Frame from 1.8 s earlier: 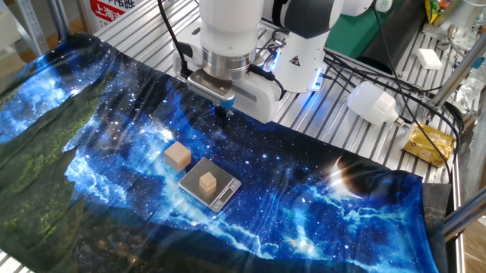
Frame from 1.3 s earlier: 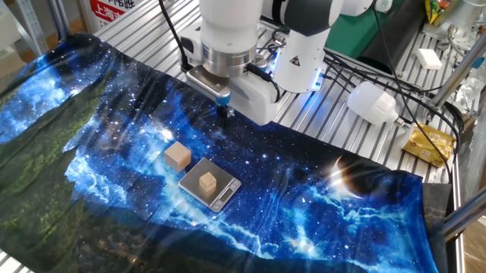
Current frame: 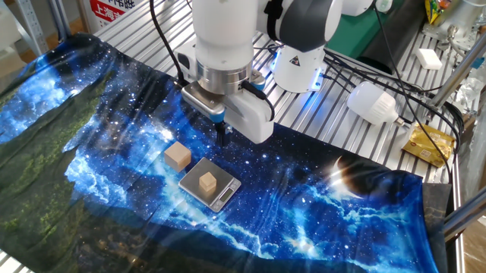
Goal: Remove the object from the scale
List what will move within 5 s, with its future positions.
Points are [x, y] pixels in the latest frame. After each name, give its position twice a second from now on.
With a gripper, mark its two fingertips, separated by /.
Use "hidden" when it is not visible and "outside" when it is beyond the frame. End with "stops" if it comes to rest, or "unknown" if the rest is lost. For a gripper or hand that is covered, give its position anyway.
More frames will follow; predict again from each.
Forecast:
gripper: [224, 143]/[224, 143] [222, 149]/[222, 149] [222, 149]/[222, 149] [224, 150]/[224, 150] [222, 148]/[222, 148] [221, 147]/[221, 147] [219, 149]/[219, 149] [219, 155]/[219, 155] [220, 158]/[220, 158] [217, 173]/[217, 173] [215, 179]/[215, 179]

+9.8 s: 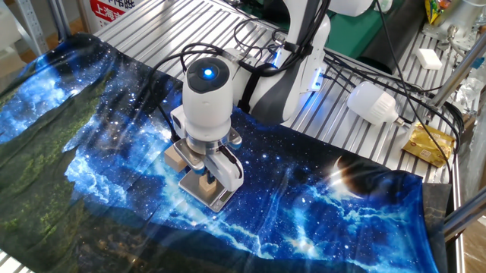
gripper: [209, 179]/[209, 179] [209, 179]/[209, 179] [209, 179]/[209, 179] [200, 168]/[221, 191] [200, 171]/[221, 194] [201, 173]/[221, 195] [200, 173]/[221, 196] [200, 173]/[221, 196] [200, 173]/[221, 196] [200, 173]/[221, 196] [207, 179]/[214, 186]

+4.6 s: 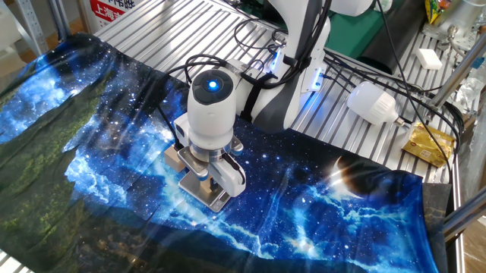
small wooden cube: [208, 183] [208, 178] [207, 174] [205, 175] [199, 183] [194, 192] [190, 200] [186, 207] [185, 211] stops
gripper: [200, 173]/[221, 196] [207, 179]/[214, 186] [208, 173]/[214, 179] [207, 169]/[214, 175] [200, 177]/[207, 184] [195, 186]/[201, 194] [187, 198]/[194, 206] [183, 205]/[190, 212] [182, 209]/[188, 217] stops

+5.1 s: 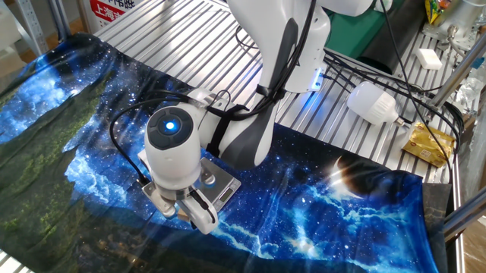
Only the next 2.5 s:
gripper: [182, 209]/[188, 217] [174, 201]/[196, 226] [180, 191]/[203, 217] [187, 180]/[210, 205] [196, 170]/[220, 193] [207, 158]/[231, 181]

